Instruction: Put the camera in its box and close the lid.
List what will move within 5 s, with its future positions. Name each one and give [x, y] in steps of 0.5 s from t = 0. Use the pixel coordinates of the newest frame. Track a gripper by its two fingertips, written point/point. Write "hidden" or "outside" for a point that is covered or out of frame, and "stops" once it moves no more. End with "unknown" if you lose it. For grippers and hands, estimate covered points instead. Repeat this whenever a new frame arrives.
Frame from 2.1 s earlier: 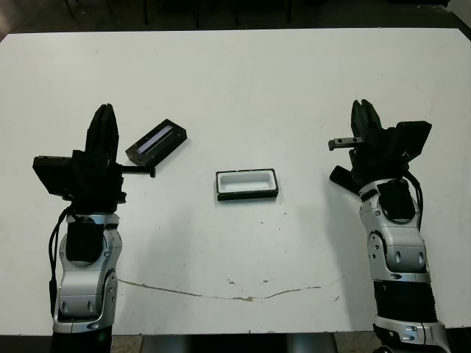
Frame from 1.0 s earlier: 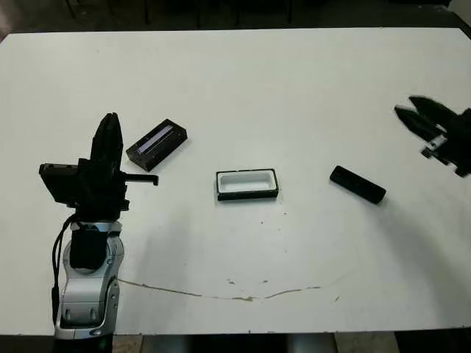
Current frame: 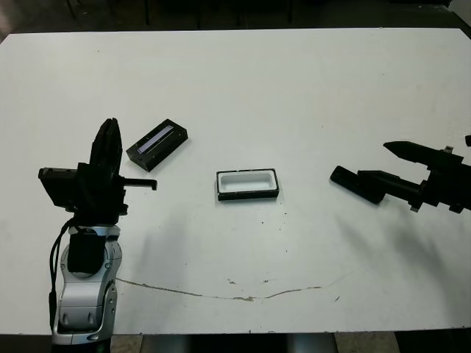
small black camera: [358, 185] [358, 185] [358, 185] [358, 185] [358, 185] [354, 187] [358, 182] [315, 109] [268, 137] [260, 162] [259, 171]
right gripper: [358, 172]/[383, 144] [350, 186]/[375, 160] [351, 194]/[377, 169] [351, 202]/[380, 178] [350, 203]/[377, 182] [355, 201]/[366, 188] [358, 196]/[369, 182] [318, 128]/[330, 107] [278, 150]/[278, 128] [271, 172]/[268, 151] [271, 180]/[267, 160]

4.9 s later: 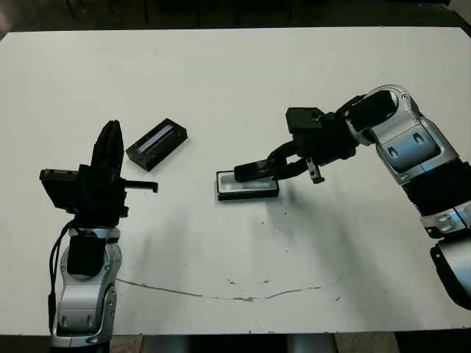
small black camera: [260, 170] [258, 176] [250, 180] [245, 179] stops
left gripper: [110, 121]/[117, 120] [113, 121]/[119, 121] [114, 126]/[120, 126] [116, 128]/[122, 127] [116, 128]/[122, 128] [116, 129]/[122, 128] [112, 126]/[118, 125] [107, 86]/[128, 99] [124, 94]/[160, 110] [127, 114]/[163, 131] [126, 129]/[164, 149]
right gripper: [272, 179]/[267, 159] [270, 185]/[265, 164] [263, 188]/[258, 168] [258, 188]/[252, 168] [259, 176]/[253, 150] [265, 170]/[255, 128] [276, 126]/[298, 80] [308, 128]/[329, 106] [318, 135]/[326, 129] [316, 141]/[321, 137] [315, 143]/[320, 139]

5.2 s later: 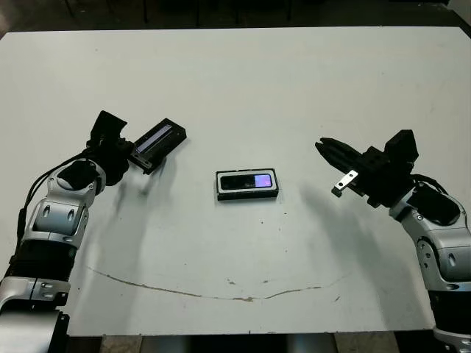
black box lid: [157, 145] [157, 145] [157, 144] [159, 146] [178, 150] [208, 155] [217, 162] [221, 169] [225, 176] [237, 180] [248, 182]
left gripper: [127, 134]/[166, 155] [136, 137]/[172, 154] [142, 138]/[171, 151] [146, 140]/[172, 155] [167, 143]/[187, 162] [198, 146]/[212, 170] [206, 152]/[217, 178] [209, 159]/[219, 187] [212, 166]/[220, 195] [224, 169]/[234, 199] [236, 170]/[245, 200]
right gripper: [315, 143]/[320, 139] [317, 145]/[322, 140] [317, 146]/[322, 141] [317, 146]/[322, 142] [319, 145]/[325, 141] [323, 144]/[328, 139] [323, 144]/[329, 138] [323, 144]/[328, 139] [322, 144]/[328, 139] [324, 143]/[329, 138] [327, 142]/[331, 137]

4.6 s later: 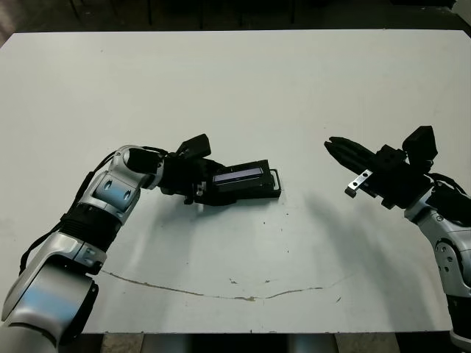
black box lid: [240, 181] [250, 182] [258, 184] [255, 185] [247, 182] stops
left gripper: [227, 169]/[237, 200] [238, 170]/[247, 200] [247, 171]/[254, 201] [246, 169]/[250, 202] [243, 164]/[235, 219] [199, 155]/[202, 204] [155, 141]/[172, 187] [188, 93]/[230, 110] [220, 145]/[248, 150] [229, 165]/[255, 168] [226, 166]/[251, 170]

